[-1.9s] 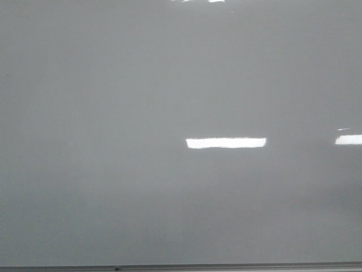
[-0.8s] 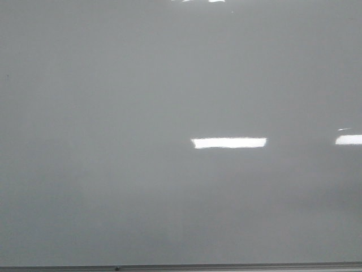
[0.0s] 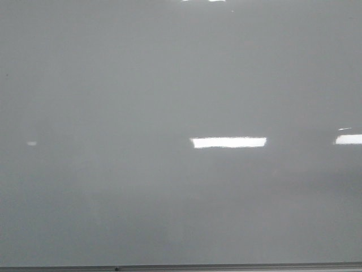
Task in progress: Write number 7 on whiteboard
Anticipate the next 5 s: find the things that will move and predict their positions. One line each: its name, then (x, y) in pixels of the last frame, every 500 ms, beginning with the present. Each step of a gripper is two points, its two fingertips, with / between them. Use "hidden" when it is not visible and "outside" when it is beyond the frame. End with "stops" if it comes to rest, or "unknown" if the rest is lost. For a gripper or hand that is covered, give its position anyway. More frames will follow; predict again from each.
black whiteboard marker with taped red piece: hidden hidden hidden hidden hidden hidden hidden hidden hidden (50, 14) (58, 16)

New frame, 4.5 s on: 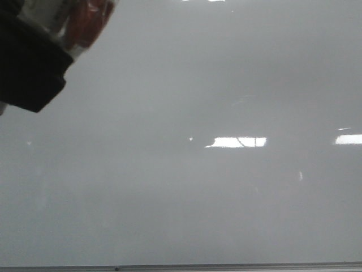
black whiteboard marker with taped red piece: (50, 14) (58, 16) (65, 18) (83, 18) (142, 7) (148, 24) (149, 42) (173, 44) (196, 70) (198, 112) (162, 111)
right black gripper: outside outside outside outside outside (156, 22)/(150, 13) (155, 37)/(150, 27) (179, 40)/(174, 29) (203, 65)/(198, 55) (206, 107)/(199, 96) (174, 103)/(164, 92)

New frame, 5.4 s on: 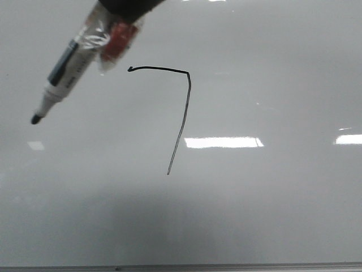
black whiteboard marker with taped red piece: (93, 35) (37, 30) (28, 32) (26, 45) hidden hidden hidden hidden hidden hidden hidden
left black gripper: outside (22, 120)/(33, 79) (36, 116)/(48, 82) (27, 128)/(39, 97) outside outside outside outside outside outside outside
right black gripper: (128, 17)/(109, 6) outside (85, 0)/(63, 7) (97, 9)/(62, 4) outside outside outside outside outside outside outside

